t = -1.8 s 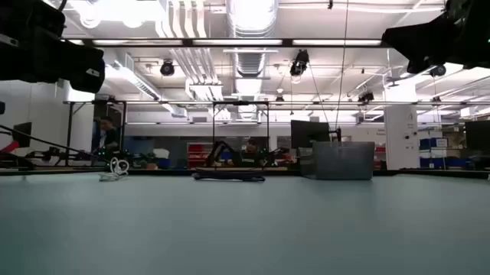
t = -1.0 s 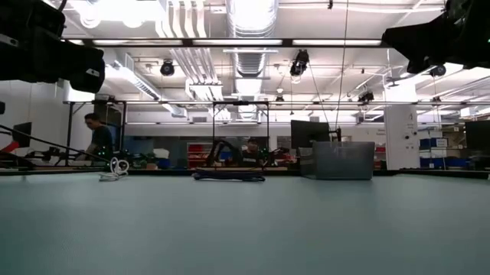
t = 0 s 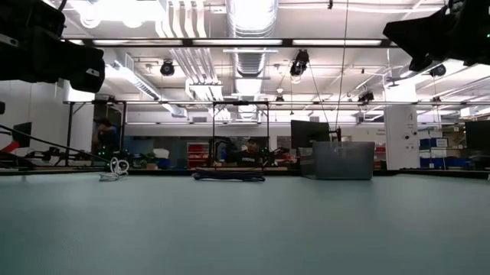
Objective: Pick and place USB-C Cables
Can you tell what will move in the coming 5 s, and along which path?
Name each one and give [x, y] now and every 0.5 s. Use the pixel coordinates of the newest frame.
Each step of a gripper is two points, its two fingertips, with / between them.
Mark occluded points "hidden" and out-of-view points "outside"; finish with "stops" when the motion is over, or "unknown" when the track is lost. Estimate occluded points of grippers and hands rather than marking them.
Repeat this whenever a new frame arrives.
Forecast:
robot's left gripper: [97, 56]/[97, 56] [98, 25]/[98, 25] outside outside outside outside outside outside outside stops
robot's right gripper: [378, 43]/[376, 45] [378, 43]/[376, 46] [379, 33]/[377, 37] [380, 28]/[378, 32] [384, 12]/[382, 17] [367, 14]/[366, 19] [346, 39]/[347, 43] [321, 36]/[324, 39] [282, 66]/[284, 67] [256, 93]/[259, 94] [243, 116]/[244, 116]

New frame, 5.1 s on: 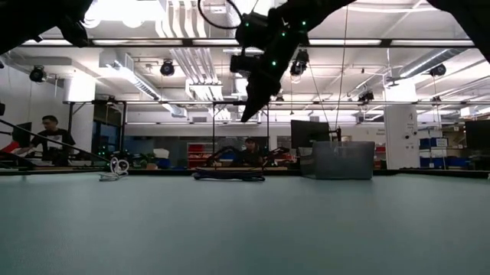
dark coiled cable: [229, 175] [229, 175] [229, 175] [229, 175] [229, 175] [229, 175] [229, 175] [229, 175] [230, 175] [229, 175] [232, 160]
robot's right gripper: [243, 122]/[243, 122] [231, 152]/[232, 151] [222, 158]/[225, 156] [212, 154]/[216, 153] [209, 159]/[214, 157] [213, 168]/[219, 165] [213, 168]/[219, 165] [221, 174]/[225, 172] [224, 176]/[226, 175] [224, 175]/[225, 175] [222, 159]/[222, 159]

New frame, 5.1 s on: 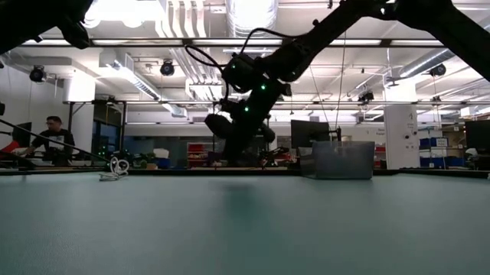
dark coiled cable: [233, 157] [260, 134] [274, 118] [294, 122] [313, 126] [326, 127] [328, 125] [330, 123] [331, 127] [332, 135] [332, 141]
robot's right gripper: [227, 155]/[227, 155] [257, 134]/[257, 134] [271, 117]/[271, 117] [298, 115]/[298, 115] [318, 124]/[318, 124] [320, 129]/[320, 129] [321, 122]/[321, 122] [321, 121]/[321, 121] [323, 129]/[323, 129] [326, 137]/[326, 137] [325, 141]/[325, 141]

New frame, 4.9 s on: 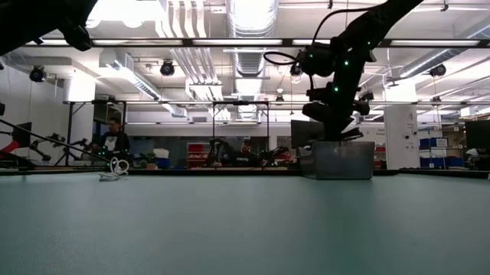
dark coiled cable: [332, 141] [329, 141] [329, 142] [329, 145] [330, 146] [331, 151] [332, 154] [332, 154] [332, 154] [331, 157] [330, 160]
robot's right gripper: [327, 142]/[327, 142] [324, 142]/[324, 142] [324, 142]/[324, 142] [325, 143]/[325, 143] [324, 146]/[324, 146] [328, 153]/[328, 153] [328, 156]/[328, 156] [328, 156]/[328, 156] [329, 156]/[329, 156] [327, 157]/[327, 157] [328, 167]/[329, 167]

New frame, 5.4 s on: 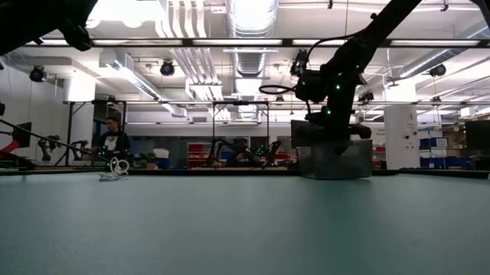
robot's left gripper: outside outside outside outside [121, 9]/[121, 9] [130, 11]/[130, 11] [146, 11]/[146, 11] outside [206, 6]/[206, 6] [155, 82]/[155, 82] outside
robot's right gripper: [328, 167]/[330, 167] [326, 157]/[330, 156] [317, 124]/[320, 125] [303, 94]/[304, 94] [318, 83]/[319, 84] [337, 56]/[337, 57] [349, 17]/[349, 19] stops

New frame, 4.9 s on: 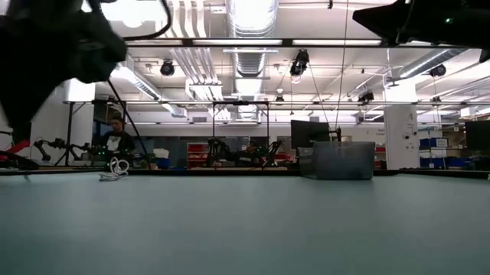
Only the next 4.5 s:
teal coiled cable: hidden hidden hidden hidden hidden hidden [3, 181] [24, 145] [93, 87] [183, 38]
robot's left gripper: [27, 129]/[27, 129] outside outside outside outside outside outside outside [128, 73]/[128, 72] outside
robot's right gripper: [352, 15]/[352, 16] [351, 15]/[351, 16] [351, 15]/[351, 16] [351, 15]/[351, 16] [351, 16]/[351, 17] [351, 16]/[351, 17] [351, 16]/[351, 17] [351, 16]/[351, 17] [350, 23]/[349, 25] [354, 28]/[353, 30]

